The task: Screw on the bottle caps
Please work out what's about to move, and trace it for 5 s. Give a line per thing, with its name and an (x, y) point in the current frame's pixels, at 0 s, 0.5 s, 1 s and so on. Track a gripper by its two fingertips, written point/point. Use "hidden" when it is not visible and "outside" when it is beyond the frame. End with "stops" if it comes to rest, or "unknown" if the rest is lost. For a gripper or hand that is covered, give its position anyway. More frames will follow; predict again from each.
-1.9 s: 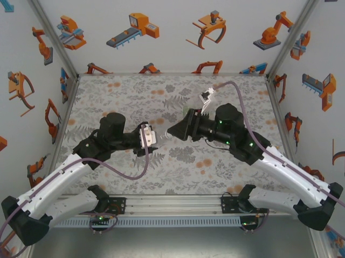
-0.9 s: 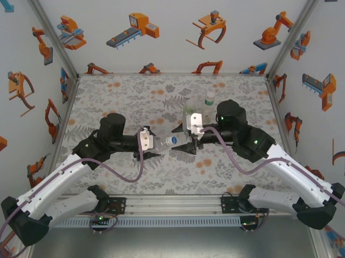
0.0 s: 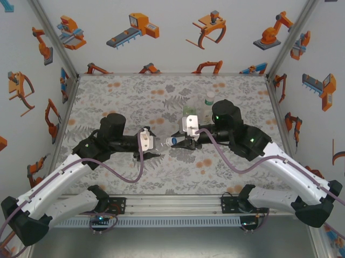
clear bottle with blue cap: (160, 144) (158, 141) (155, 137) (156, 138) (158, 141) (160, 145) (160, 145) (160, 143) (156, 138) stops
robot's left gripper: (163, 140)/(163, 154) (161, 136)/(162, 150) (158, 131)/(160, 145) (159, 131)/(161, 145) (162, 136)/(163, 150) (163, 140)/(163, 154) (164, 141)/(163, 155) (163, 139)/(163, 152) (159, 132)/(161, 146) (156, 130)/(159, 143) (159, 131)/(161, 144)
robot's right gripper: (169, 143)/(168, 135) (167, 136)/(168, 128) (171, 120)/(175, 120) (172, 119)/(177, 120) (170, 130)/(175, 120) (170, 146)/(170, 131) (169, 146)/(168, 136) (168, 140)/(169, 131) (169, 122)/(173, 120) (169, 117)/(173, 119) (173, 114)/(179, 113)

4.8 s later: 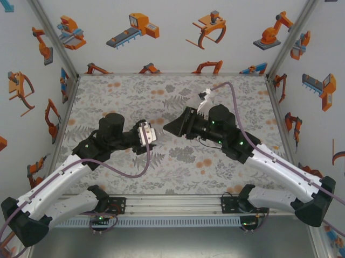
clear bottle with blue cap: (154, 136) (156, 139) (158, 142) (160, 144) (159, 143) (155, 138) (152, 133) (152, 132) (155, 138) (158, 145) (158, 147)
robot's left gripper: (158, 130)/(161, 143) (161, 134)/(162, 147) (163, 140)/(163, 153) (163, 140)/(163, 154) (163, 140)/(163, 154) (158, 133)/(160, 147) (154, 127)/(158, 139) (154, 125)/(158, 138) (160, 134)/(161, 148) (165, 142)/(163, 155) (165, 144)/(162, 157)
robot's right gripper: (169, 116)/(175, 118) (175, 123)/(181, 114) (172, 144)/(171, 131) (169, 146)/(168, 134) (168, 144)/(168, 135) (164, 130)/(166, 123) (166, 113)/(170, 114) (168, 112)/(172, 113) (171, 122)/(174, 114) (171, 147)/(170, 134) (169, 150)/(168, 137)

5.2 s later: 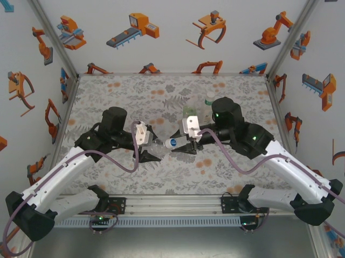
clear bottle with blue cap: (158, 147) (158, 143) (158, 138) (158, 136) (158, 136) (158, 135) (159, 139) (159, 142) (158, 138) stops
robot's left gripper: (165, 144)/(162, 157) (165, 143)/(162, 157) (161, 135)/(162, 149) (160, 131)/(162, 144) (161, 131)/(162, 144) (161, 131)/(162, 145) (163, 136)/(163, 149) (163, 137)/(162, 151) (161, 134)/(161, 148) (160, 130)/(162, 144) (160, 130)/(162, 143)
robot's right gripper: (169, 149)/(167, 137) (169, 145)/(167, 136) (168, 127)/(171, 121) (174, 116)/(178, 119) (173, 116)/(179, 114) (171, 140)/(172, 125) (168, 142)/(166, 130) (166, 141)/(165, 132) (164, 131)/(166, 124) (169, 117)/(174, 117) (169, 117)/(175, 116)

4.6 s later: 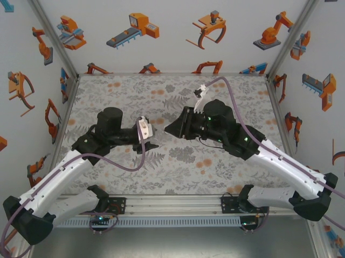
clear bottle with blue cap: (157, 135) (158, 138) (158, 141) (159, 143) (160, 145) (159, 144) (157, 139) (156, 135) (157, 136) (157, 138) (156, 139)
robot's left gripper: (160, 130)/(162, 144) (161, 130)/(162, 143) (163, 136)/(163, 150) (163, 139)/(162, 153) (164, 140)/(162, 154) (164, 140)/(162, 154) (160, 133)/(161, 147) (159, 130)/(161, 143) (161, 133)/(162, 146) (165, 134)/(163, 150) (166, 137)/(163, 153)
robot's right gripper: (170, 117)/(175, 118) (168, 116)/(175, 115) (167, 134)/(172, 120) (165, 145)/(165, 131) (166, 145)/(165, 132) (166, 142)/(166, 133) (164, 126)/(168, 120) (171, 112)/(176, 113) (169, 112)/(176, 109) (167, 127)/(169, 113) (167, 133)/(166, 122)

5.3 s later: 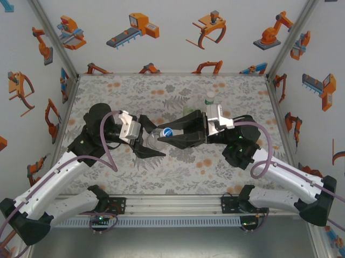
clear bottle with blue cap: (156, 139) (161, 119) (168, 107) (170, 109) (173, 123) (173, 127) (172, 127) (172, 128) (172, 130) (170, 119) (168, 113)
robot's left gripper: (167, 137)/(163, 152) (168, 116)/(170, 132) (173, 94)/(181, 105) (177, 98)/(184, 110) (179, 123)/(181, 135) (177, 124)/(180, 136) (175, 125)/(179, 136) (175, 124)/(179, 136) (172, 119)/(178, 139) (148, 120)/(161, 138) (136, 127)/(151, 141)
robot's right gripper: (166, 133)/(166, 121) (167, 107)/(171, 98) (169, 79)/(177, 77) (170, 83)/(180, 79) (180, 103)/(194, 102) (171, 117)/(183, 119) (166, 118)/(177, 121) (167, 118)/(176, 120) (172, 119)/(183, 120) (167, 108)/(179, 106) (162, 105)/(172, 103)

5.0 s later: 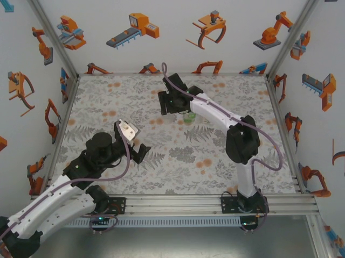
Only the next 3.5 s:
robot's left gripper: (136, 127)/(151, 141) (136, 127)/(151, 141) (136, 123)/(152, 136) (131, 117)/(150, 126) (115, 109)/(135, 113) (100, 117)/(120, 118) (100, 118)/(119, 119) (101, 120)/(119, 120)
robot's right gripper: (162, 104)/(172, 103) (162, 108)/(172, 106) (161, 101)/(174, 99) (185, 82)/(202, 80) (227, 99)/(249, 99) (234, 126)/(253, 128) (236, 123)/(254, 126) (237, 121)/(255, 125)

